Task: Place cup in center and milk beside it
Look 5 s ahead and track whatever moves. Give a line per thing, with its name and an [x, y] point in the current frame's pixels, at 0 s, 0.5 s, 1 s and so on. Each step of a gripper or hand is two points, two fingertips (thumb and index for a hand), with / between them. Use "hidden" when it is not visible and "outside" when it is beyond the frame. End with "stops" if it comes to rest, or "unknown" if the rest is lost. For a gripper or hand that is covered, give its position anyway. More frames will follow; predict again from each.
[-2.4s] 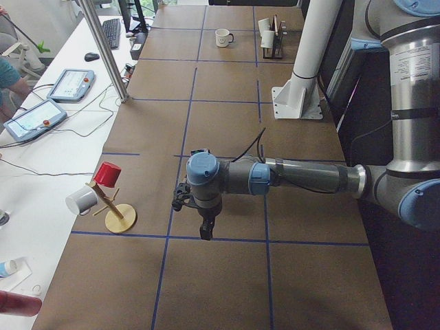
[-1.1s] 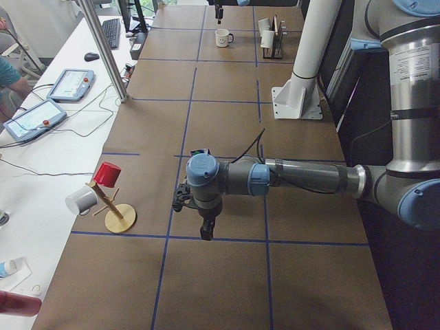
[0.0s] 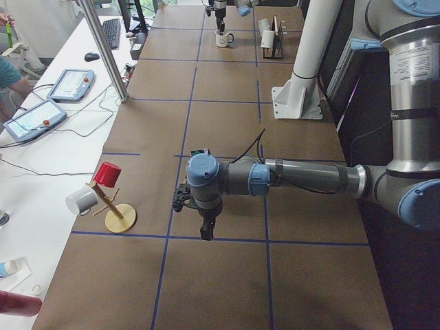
white mug with dark handle: [223, 38] [221, 39] [214, 47] [204, 61] [201, 73] [202, 86] [203, 89] stops
human hand on the right: [8, 17]/[12, 21] [9, 16]/[12, 20] [8, 14]/[11, 17] [6, 11]/[9, 14] [5, 10]/[8, 13] [5, 10]/[8, 12] [4, 9]/[7, 12] [3, 8]/[6, 11] [3, 6]/[6, 10] [3, 5]/[6, 9] [9, 13]/[12, 17]
robot's left gripper: [211, 237]/[217, 213] [210, 236]/[217, 212] [210, 235]/[217, 212] [209, 234]/[216, 210] [209, 234]/[216, 210] [210, 234]/[216, 211] [210, 234]/[217, 211] [210, 234]/[217, 211] [200, 228]/[209, 205] [186, 219]/[197, 197] [184, 217]/[195, 195]
robot's right gripper: [222, 37]/[219, 31] [220, 36]/[220, 36] [210, 39]/[210, 38] [200, 55]/[200, 55] [195, 73]/[195, 73] [199, 84]/[198, 83] [201, 86]/[200, 85] [196, 80]/[194, 73] [184, 50]/[185, 43] [191, 25]/[192, 19] [212, 9]/[211, 3]

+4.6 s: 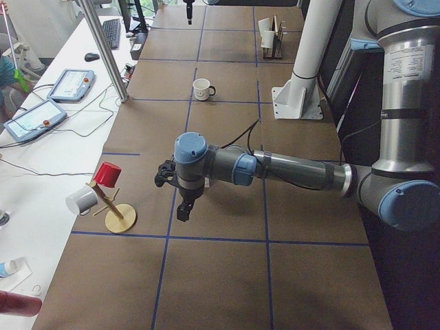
blue and white milk carton: [201, 168] [201, 168] [201, 168] [201, 168] [201, 168] [201, 168] [201, 168] [200, 166] [200, 145] [199, 117] [199, 97]
human hand on the right: [3, 5]/[6, 8] [10, 15]/[13, 19] [16, 23]/[20, 28] [28, 11]/[32, 15] outside outside outside [66, 1]/[69, 2] [64, 6]/[66, 8] [61, 13]/[63, 17] [58, 19]/[60, 23]
human hand on the left: outside outside outside [8, 68]/[7, 72] [20, 66]/[19, 70] [38, 62]/[37, 68] [51, 56]/[49, 61] [55, 45]/[53, 50] [42, 46]/[42, 51] [25, 52]/[25, 56] [11, 57]/[12, 61]
robot's left gripper: [185, 218]/[196, 196] [183, 216]/[195, 195] [179, 205]/[190, 184] [179, 173]/[185, 153] [188, 164]/[192, 146] [192, 164]/[196, 147] [197, 167]/[201, 150] [199, 164]/[201, 154] [193, 146]/[195, 138] [194, 108]/[196, 102] [198, 87]/[199, 82]
robot's right gripper: [195, 22]/[195, 16] [217, 7]/[216, 1] [231, 3]/outside stops

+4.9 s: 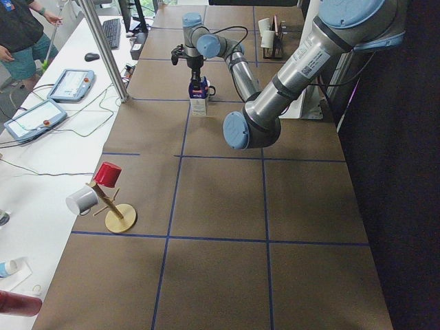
human hand on the right: [59, 19]/[61, 23] [55, 19]/[58, 23] [52, 19]/[54, 24] [48, 19]/[50, 24] [47, 12]/[50, 17] [48, 9]/[50, 14] [48, 10]/[51, 15] [49, 11]/[51, 16] [48, 14]/[51, 18] [48, 17]/[51, 22] [47, 18]/[50, 22]
human hand on the left: [12, 56]/[12, 60] [9, 59]/[10, 64] [6, 62]/[7, 67] [4, 66]/[4, 70] stops
robot's left gripper: [197, 90]/[198, 85] [199, 86]/[200, 81] [199, 90]/[200, 83] [197, 87]/[199, 75] [190, 92]/[193, 80] [175, 138]/[185, 123] [182, 200]/[193, 180] [209, 238]/[216, 214] stops

